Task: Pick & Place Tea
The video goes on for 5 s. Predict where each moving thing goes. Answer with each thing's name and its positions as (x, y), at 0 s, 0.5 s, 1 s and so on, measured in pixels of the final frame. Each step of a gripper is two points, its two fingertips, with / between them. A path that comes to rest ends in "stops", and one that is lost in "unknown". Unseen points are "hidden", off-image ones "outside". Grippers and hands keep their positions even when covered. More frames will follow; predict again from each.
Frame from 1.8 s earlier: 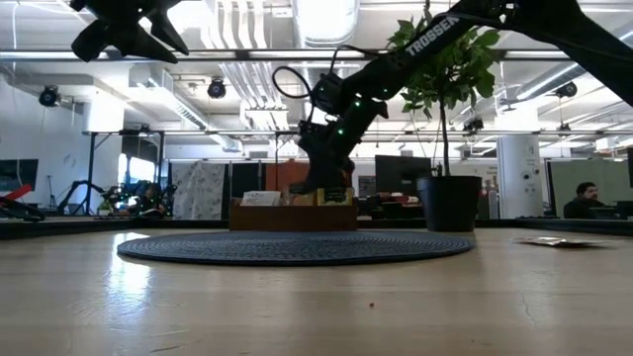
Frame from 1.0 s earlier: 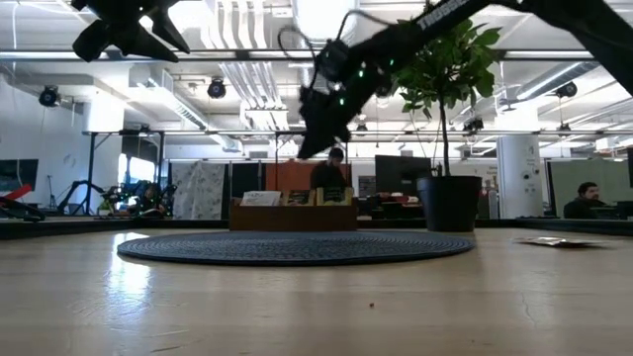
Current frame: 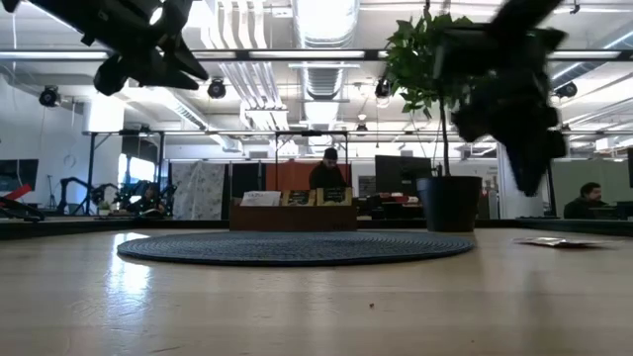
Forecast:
orange tea packet: (560, 242) (558, 242) (556, 242) (554, 242) (504, 232) (490, 235) (479, 237) stops
robot's left gripper: (197, 85)/(207, 77) (204, 83)/(213, 75) (206, 87)/(215, 79) (208, 91)/(216, 84) (209, 91)/(217, 84) (215, 91)/(223, 83) (232, 99)/(241, 89) (326, 128)/(333, 118) (422, 166)/(422, 165) (455, 206)/(456, 206) (455, 226)/(455, 226)
robot's right gripper: (515, 188)/(519, 193) (595, 222)/(615, 228) (590, 241)/(629, 253) (587, 249)/(603, 253) (549, 237)/(549, 237) (448, 146)/(448, 146) (479, 177)/(481, 179) (532, 200)/(552, 207) (557, 205)/(569, 210) (526, 207)/(538, 216) (521, 209)/(543, 223)

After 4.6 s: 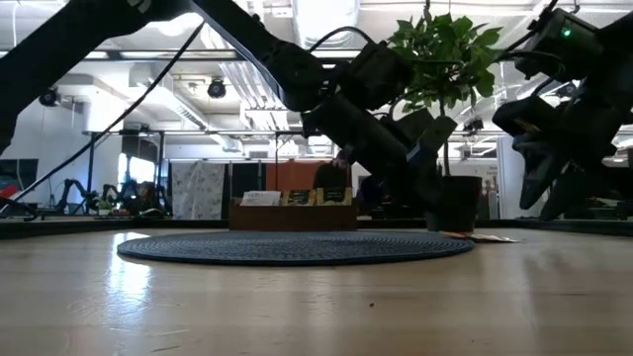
orange tea packet: (479, 237) (481, 237) (479, 235) (479, 231) (459, 211) (385, 150) (321, 161) (294, 172) (300, 189) (298, 195) (297, 200)
robot's left gripper: (453, 208)/(453, 208) (456, 232)/(456, 232) (453, 238)/(453, 238) (450, 242)/(451, 242) (439, 195)/(439, 195) (336, 106)/(336, 106) (258, 100)/(258, 100) (233, 105)/(233, 105) stops
robot's right gripper: (524, 209)/(540, 219) (519, 208)/(541, 222) (511, 225)/(534, 240) (498, 230)/(513, 240) (479, 211)/(479, 211) (403, 137)/(403, 137) (331, 151)/(331, 151) (298, 163)/(298, 163) (303, 181)/(303, 181) (299, 179)/(299, 179) (303, 193)/(303, 193)

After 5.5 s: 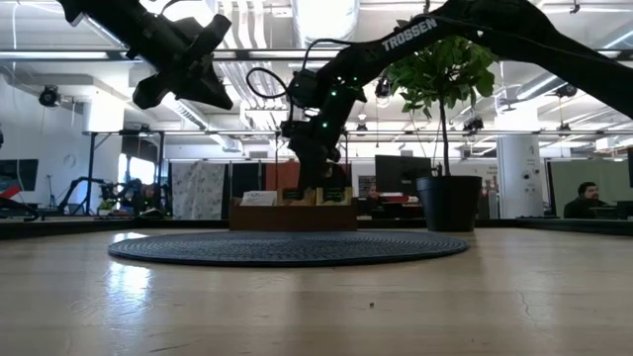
robot's left gripper: (231, 105)/(231, 105) (231, 105)/(231, 105) (229, 107)/(229, 107) (231, 106)/(232, 106) (266, 45)/(266, 45) (270, 39)/(270, 39) (270, 66)/(270, 66) (218, 70)/(218, 70) (182, 67)/(182, 67) (167, 62)/(167, 62) (151, 77)/(151, 77)
robot's right gripper: (299, 191)/(301, 191) (299, 176)/(304, 174) (314, 148)/(315, 152) (407, 125)/(409, 127) (472, 96)/(474, 100) (514, 62)/(512, 69) (529, 50)/(524, 58) (528, 77)/(524, 85) (514, 81)/(511, 89) (515, 88)/(512, 96) (515, 88)/(512, 96)

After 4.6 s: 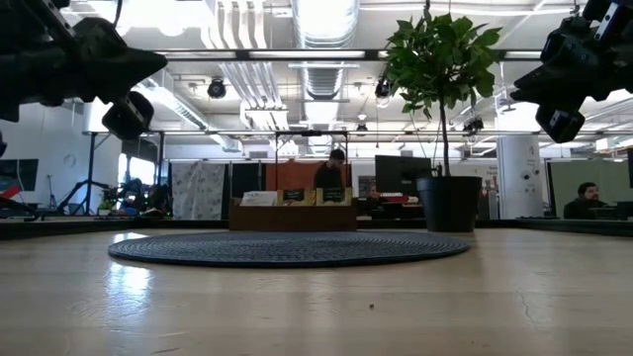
robot's left gripper: (164, 62)/(164, 62) (149, 79)/(149, 78) (157, 107)/(157, 107) (157, 107)/(157, 107) (156, 102)/(156, 102) stops
robot's right gripper: (515, 88)/(512, 96) (515, 88)/(512, 96) (515, 88)/(512, 96) (515, 88)/(512, 96) (515, 88)/(512, 96) (515, 87)/(512, 96) (515, 87)/(512, 96) (515, 87)/(512, 96) (515, 70)/(509, 77) (537, 60)/(527, 66) (537, 61)/(527, 66)

